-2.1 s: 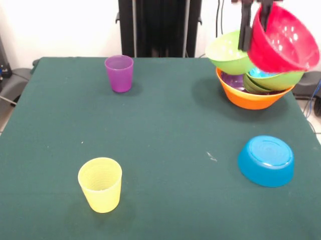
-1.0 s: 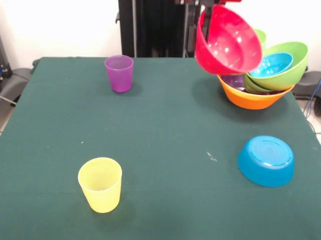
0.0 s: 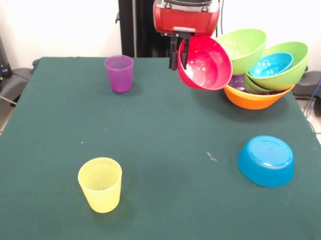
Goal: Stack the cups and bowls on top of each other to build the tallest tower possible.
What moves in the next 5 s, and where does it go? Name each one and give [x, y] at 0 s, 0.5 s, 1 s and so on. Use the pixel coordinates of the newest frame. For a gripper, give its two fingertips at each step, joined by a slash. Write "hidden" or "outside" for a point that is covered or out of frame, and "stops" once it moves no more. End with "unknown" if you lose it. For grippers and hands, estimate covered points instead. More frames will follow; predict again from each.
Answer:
red plastic bowl: [205, 63] [201, 47] [202, 36] [204, 38] [212, 32] [229, 25] [236, 27] [231, 32] [237, 29] [235, 49] [109, 98]
gripper: [179, 70]/[179, 70] [174, 54]/[174, 54] [176, 43]/[176, 43] [182, 44]/[182, 44] [188, 38]/[188, 38] [208, 28]/[208, 28] [213, 32]/[213, 32] [208, 36]/[208, 36] [214, 34]/[214, 34] [231, 33]/[228, 32] [243, 38]/[224, 34]

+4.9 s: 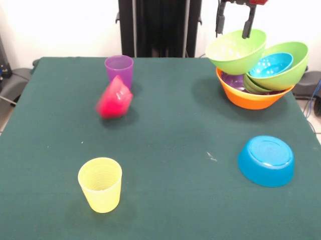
red plastic bowl: [115, 99] [88, 95] [80, 98] [86, 106] stops
gripper: [243, 37]/[223, 33] [243, 43]/[225, 39] [245, 46]/[226, 41] [226, 53]/[208, 48] [170, 52]/[155, 47] [84, 33]/[74, 27] [53, 42]/[44, 36] [48, 44]/[39, 39] [50, 44]/[38, 40] [70, 63]/[56, 59] [94, 95]/[80, 92]

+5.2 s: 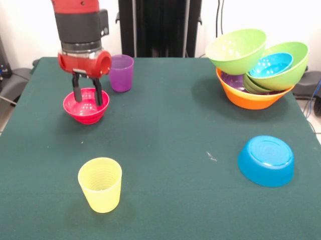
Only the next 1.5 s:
gripper: [98, 105]/[83, 102] [105, 112]/[91, 109] [102, 113]/[88, 109] [101, 111]/[86, 107]

